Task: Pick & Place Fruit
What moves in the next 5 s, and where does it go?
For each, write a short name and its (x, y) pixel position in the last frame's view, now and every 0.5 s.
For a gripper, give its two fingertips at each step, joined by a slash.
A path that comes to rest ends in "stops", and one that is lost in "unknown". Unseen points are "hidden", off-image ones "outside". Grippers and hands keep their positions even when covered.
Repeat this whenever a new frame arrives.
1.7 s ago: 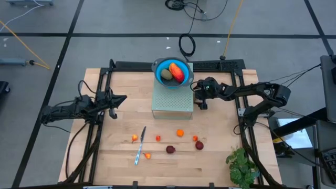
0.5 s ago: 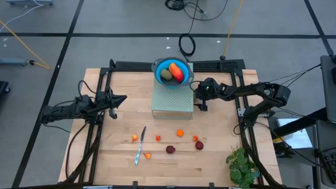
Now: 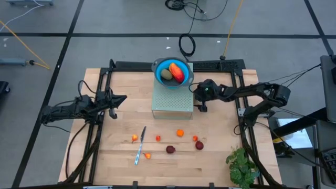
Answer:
brown kiwi: hidden hidden (197, 101) (199, 100) (202, 96) (205, 91) (208, 86) (207, 90) (205, 97) (212, 102) (215, 98)
robot's right gripper: (192, 105)/(192, 93) (191, 107)/(190, 96) (192, 106)/(192, 99) (194, 105)/(193, 99) (202, 101)/(203, 95) (208, 95)/(210, 88) (208, 89)/(211, 83) (204, 88)/(207, 82) (205, 99)/(204, 96) (215, 103)/(209, 101) (219, 98)/(212, 96)

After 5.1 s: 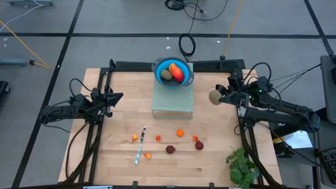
brown kiwi: (215, 97) (209, 97) (202, 99) (197, 102) (195, 104) (192, 108) (192, 113) stops
robot's left gripper: (123, 94)/(123, 94) (127, 93)/(127, 96) (132, 91)/(131, 96) (145, 89)/(145, 97) (164, 91)/(164, 101) (180, 98)/(180, 107) (188, 107)/(187, 116) (188, 105)/(187, 114) (188, 107)/(187, 116) (188, 101)/(187, 118) (190, 104)/(188, 120)
robot's right gripper: (219, 98)/(212, 96) (211, 98)/(205, 95) (203, 100)/(199, 96) (199, 104)/(195, 99) (196, 107)/(192, 102) (193, 111)/(190, 107) (194, 115)/(190, 113) stops

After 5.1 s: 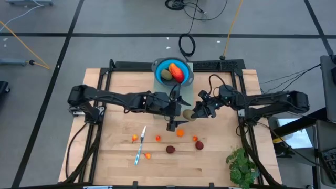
brown kiwi: (190, 115) (189, 115) (189, 115) (189, 115) (188, 115) (185, 113) (178, 102) (169, 87) (163, 75) (163, 70) (166, 69)
robot's left gripper: (191, 105)/(189, 120) (192, 108)/(190, 123) (192, 111)/(190, 120) (192, 111)/(190, 119) (191, 111)/(190, 118) (189, 108)/(188, 115) (179, 97)/(179, 105) (168, 82)/(171, 89) (162, 69)/(166, 74) (159, 64)/(164, 66) (166, 63)/(169, 63)

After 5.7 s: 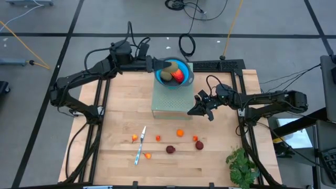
brown kiwi: (171, 67) (170, 87) (158, 106) (164, 109) (164, 90) (163, 71) (168, 63) (173, 65) (173, 65) (173, 69) (172, 73)
robot's left gripper: (170, 62)/(170, 63) (172, 80)/(169, 88) (162, 99)/(154, 106) (168, 102)/(162, 110) (168, 92)/(168, 99) (162, 66)/(165, 73) (168, 57)/(173, 63) (173, 60)/(177, 65) (173, 60)/(177, 65) (171, 64)/(176, 68) (173, 71)/(177, 76)
robot's right gripper: (187, 113)/(187, 113) (187, 113)/(187, 113) (187, 113)/(187, 113) (187, 113)/(187, 113) (187, 113)/(187, 113) (187, 112)/(187, 112) (187, 112)/(187, 112) (193, 104)/(193, 104) (204, 97)/(204, 97) (210, 98)/(210, 98) (214, 99)/(214, 99)

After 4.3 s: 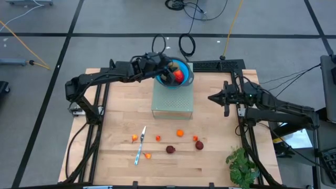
brown kiwi: (173, 67) (173, 72) (172, 75) (171, 77) (171, 79) (173, 81) stops
robot's left gripper: (172, 62)/(176, 67) (173, 67)/(177, 72) (173, 71)/(177, 76) (172, 72)/(176, 78) (171, 74)/(175, 79) (171, 71)/(176, 80) (167, 71)/(172, 80) (159, 92)/(162, 97) (159, 102)/(159, 103) (158, 109)/(158, 110) (159, 130)/(159, 130)

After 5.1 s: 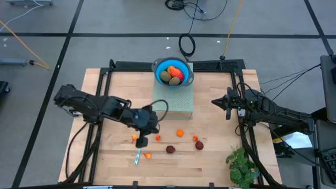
robot's left gripper: (159, 132)/(159, 132) (170, 141)/(170, 141) (173, 150)/(173, 150) (173, 148)/(174, 149) (172, 143)/(175, 152) (171, 140)/(174, 154) (170, 140)/(173, 153) (172, 139)/(175, 152) (172, 142)/(173, 155) (172, 143)/(173, 155) (173, 147)/(173, 153)

